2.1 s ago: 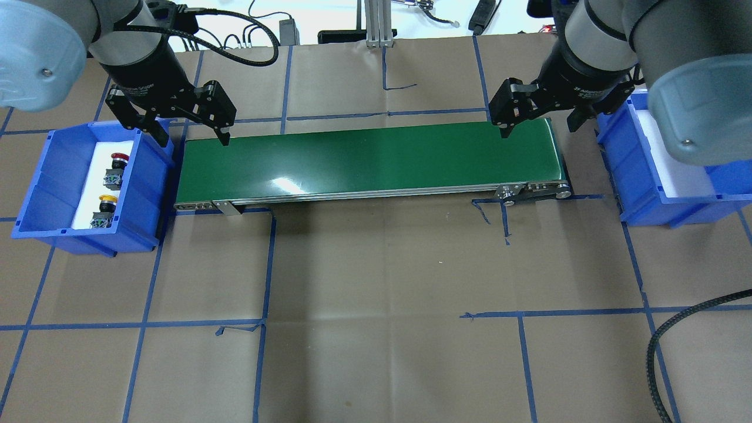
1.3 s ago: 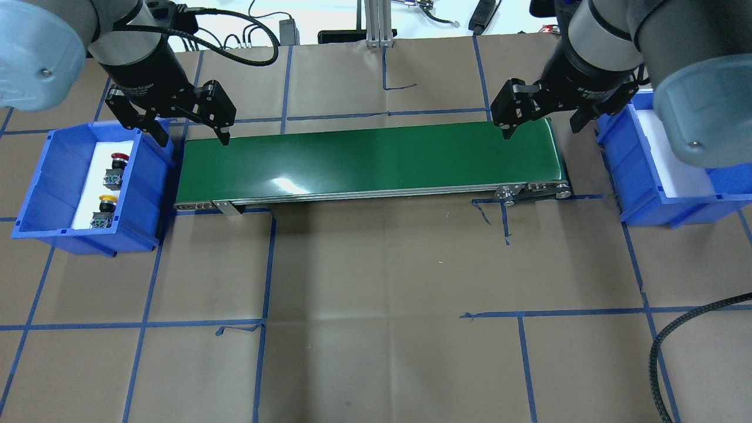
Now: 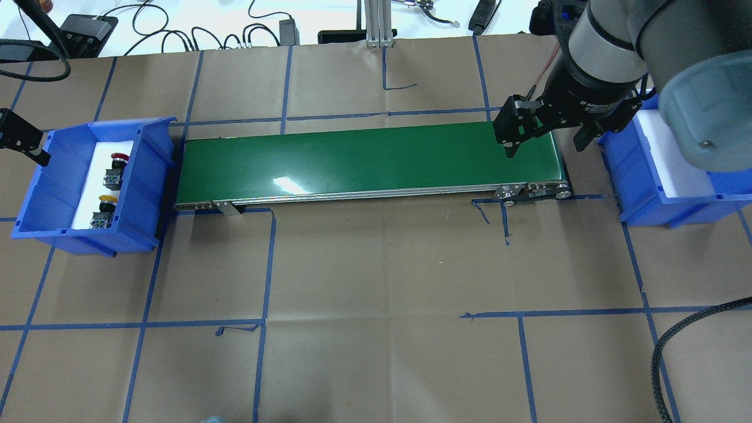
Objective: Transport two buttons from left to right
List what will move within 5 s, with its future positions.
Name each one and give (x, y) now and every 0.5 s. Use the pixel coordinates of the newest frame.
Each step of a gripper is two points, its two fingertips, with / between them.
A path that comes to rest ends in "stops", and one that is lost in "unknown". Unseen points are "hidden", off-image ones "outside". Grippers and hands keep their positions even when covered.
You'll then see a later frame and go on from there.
yellow-capped push button: (103, 211) (103, 211) (103, 211) (103, 211) (103, 211) (103, 211) (97, 211) (62, 183) (31, 145) (98, 119) (156, 129)
robot's left gripper: outside/(48, 161) (8, 172)/(57, 164) (56, 175)/(100, 171) (78, 193)/(119, 190) (92, 212)/(132, 211) (94, 218)/(127, 217) (98, 220)/(117, 219) (61, 187)/(81, 186) (33, 150)/(54, 149) (101, 122)/(122, 119) (182, 119)/(202, 115)

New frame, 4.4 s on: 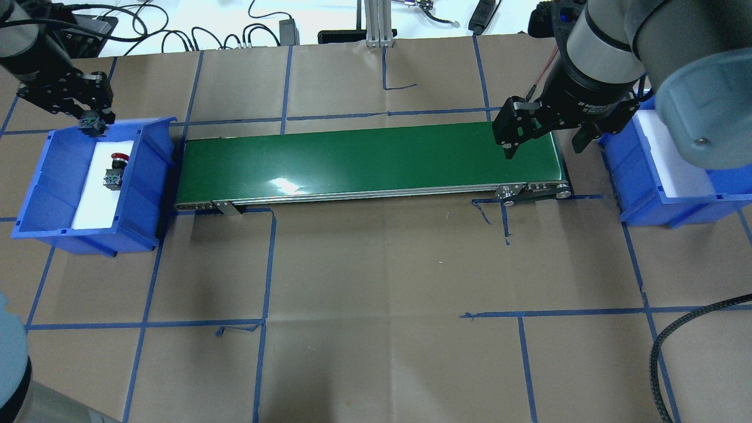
yellow-capped push button: (92, 118) (150, 128) (208, 138) (226, 148) (240, 157) (250, 157) (259, 157) (269, 156) (278, 156) (288, 155) (298, 154)
robot's left gripper: (91, 124)/(112, 122) (177, 117)/(197, 114) (207, 145)/(227, 141) (224, 161)/(243, 157) (215, 158)/(249, 151) (186, 126)/(232, 118) (145, 104)/(194, 97) (75, 112)/(124, 105) (38, 129)/(86, 122) (61, 140)/(104, 134) (85, 157)/(125, 153)

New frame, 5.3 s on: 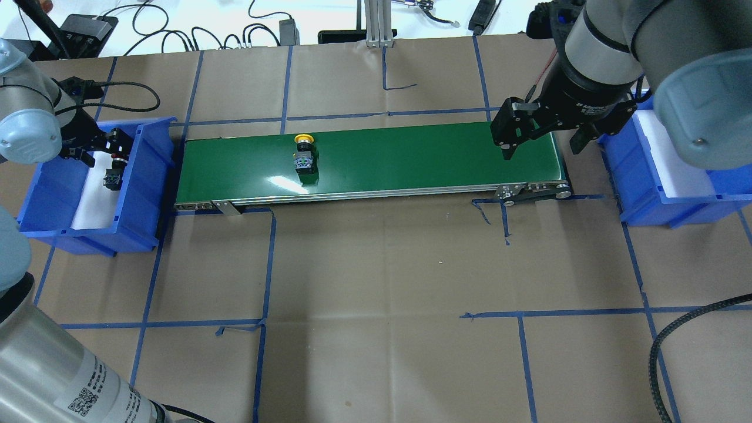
yellow-capped push button: (304, 154) (313, 153) (322, 153) (332, 152) (342, 150) (352, 150) (362, 149) (372, 149) (382, 148) (393, 147) (404, 147)
red-capped push button: (115, 170) (115, 170) (115, 170) (85, 155) (59, 138) (77, 118) (161, 118) (202, 134) (211, 148) (213, 156) (218, 160)
robot's left gripper: (97, 165)/(135, 161) (100, 169)/(137, 166) (112, 176)/(135, 174) (103, 171)/(120, 169) (51, 142)/(71, 141) (75, 122)/(96, 120) (166, 119)/(186, 116) (200, 140)/(219, 137) (209, 153)/(227, 150) (211, 164)/(228, 161) (211, 164)/(228, 161)

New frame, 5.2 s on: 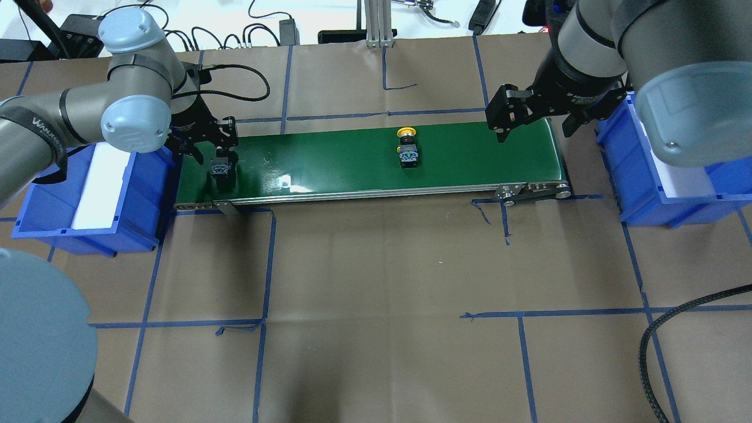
yellow-capped push button: (408, 147) (418, 146) (428, 145) (439, 145) (449, 145) (460, 144) (470, 143) (500, 138) (587, 124) (674, 110) (722, 123)
red-capped push button: (221, 161) (232, 160) (242, 159) (252, 159) (262, 158) (273, 157) (282, 157) (292, 156) (301, 155) (310, 154) (320, 154)
robot's left gripper: (205, 161)/(231, 156) (181, 137)/(225, 129) (163, 123)/(212, 114) (176, 130)/(231, 123) (176, 148)/(234, 141) stops
robot's right gripper: (501, 136)/(562, 132) (492, 129)/(546, 125) (481, 127)/(532, 124) (472, 129)/(520, 129) (459, 134)/(503, 134) (449, 144)/(490, 146) (453, 150)/(487, 151) (477, 145)/(495, 144) (533, 96)/(552, 92) (645, 89)/(668, 86) (706, 136)/(727, 134)

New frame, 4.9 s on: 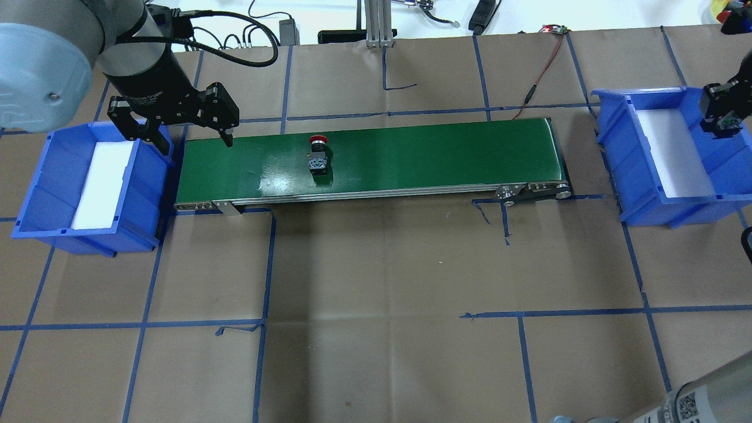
yellow-capped push button: (726, 119) (708, 140) (690, 161) (672, 182) stops
red-capped push button: (318, 154) (328, 154) (337, 153) (346, 153) (355, 152) (365, 151) (375, 150) (384, 150) (394, 150) (405, 149) (415, 148)
robot's right gripper: (706, 127)/(728, 124) (685, 166)/(705, 163) (666, 188)/(684, 185) (657, 192)/(683, 189) (659, 177)/(702, 171) (682, 143)/(730, 136) (632, 78)/(686, 80) (507, 75)/(559, 78) (480, 97)/(530, 98) (475, 110)/(524, 111) (463, 118)/(509, 121)

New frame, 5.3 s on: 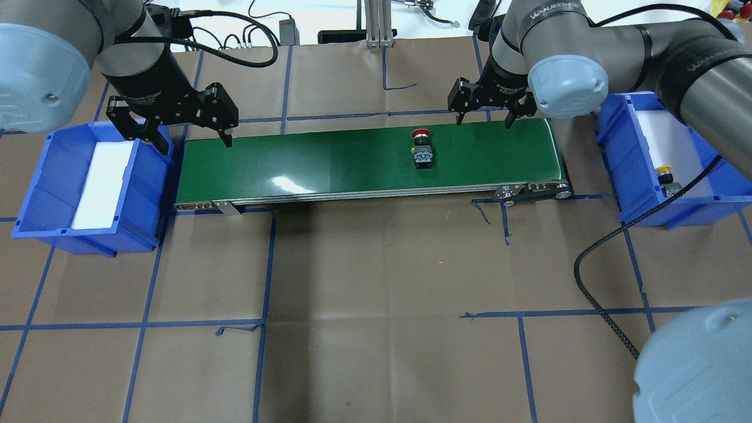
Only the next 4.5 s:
red-capped push button: (422, 148) (431, 147) (442, 146) (452, 146) (473, 138) (498, 127) (566, 107) (665, 99) (695, 117) (680, 132)
robot's right gripper: (461, 120)/(506, 124) (458, 120)/(502, 123) (450, 127)/(493, 129) (445, 138)/(487, 140) (448, 147)/(485, 149) (469, 146)/(489, 145) (549, 106)/(572, 103) (680, 95)/(704, 91) (683, 120)/(703, 117) (667, 135)/(686, 132)

